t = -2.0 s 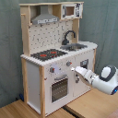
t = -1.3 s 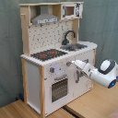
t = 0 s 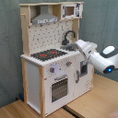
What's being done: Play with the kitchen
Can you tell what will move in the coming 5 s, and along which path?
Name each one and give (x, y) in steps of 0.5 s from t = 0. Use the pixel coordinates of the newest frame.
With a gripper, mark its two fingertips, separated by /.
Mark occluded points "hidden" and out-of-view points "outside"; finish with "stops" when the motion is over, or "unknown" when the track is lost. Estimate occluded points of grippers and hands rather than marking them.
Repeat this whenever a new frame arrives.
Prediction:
gripper: (76, 42)/(80, 49) (79, 34)/(82, 42) (80, 29)/(82, 39) (79, 28)/(81, 38) (77, 28)/(79, 38) (75, 27)/(76, 38) (74, 27)/(74, 37) (73, 28)/(73, 38) (73, 30)/(72, 39) (74, 32)/(73, 39) (76, 35)/(74, 42)

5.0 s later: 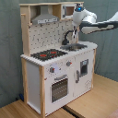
small steel pot: (74, 50) (74, 50) (74, 50) (74, 50) (74, 50) (73, 47) (71, 40) (65, 37) (61, 39) (57, 41) (55, 43)
gripper: (76, 35)/(74, 42) (76, 40)/(75, 45) (75, 44)/(74, 48) (73, 48)/(73, 52) (73, 49)/(72, 53) (72, 49)/(72, 49) (70, 43)/(70, 43) (66, 40)/(66, 40) (62, 41)/(62, 41) (60, 44)/(60, 44) (58, 46)/(58, 46)

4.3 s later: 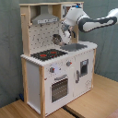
small steel pot: (58, 40) (55, 42) (53, 44) (50, 46) (47, 46) (45, 45) (44, 44) (44, 44) (43, 49) (42, 51) (42, 52)
gripper: (60, 43)/(60, 43) (58, 45)/(58, 45) (56, 48)/(56, 48) (53, 49)/(53, 49) (49, 49)/(49, 49) (47, 47)/(47, 47) (46, 46)/(46, 46) (47, 47)/(47, 47) (46, 52)/(46, 52) (45, 54)/(45, 54) (42, 51)/(47, 57)

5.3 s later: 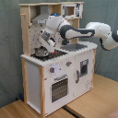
gripper: (42, 48)/(46, 54) (42, 44)/(47, 51) (44, 41)/(49, 49) (46, 39)/(52, 47) (47, 36)/(54, 44) (48, 38)/(55, 47) (48, 41)/(56, 49) (47, 48)/(57, 55) (48, 56)/(58, 62) (52, 65)/(62, 69) (57, 74)/(67, 76)

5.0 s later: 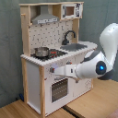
gripper: (57, 74)/(67, 76) (63, 81)/(72, 81) (68, 84)/(77, 83) (71, 82)/(79, 79) (71, 76)/(79, 74) (69, 72)/(77, 69) (65, 68)/(73, 65) (62, 69)/(69, 65) (60, 69)/(67, 66) (56, 70)/(63, 67) (54, 70)/(61, 66)

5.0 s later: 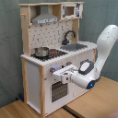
gripper: (54, 70)/(61, 66) (51, 70)/(59, 67) (49, 70)/(57, 66) (50, 69)/(54, 67) (52, 68)/(52, 68) (52, 68)/(52, 68) stops

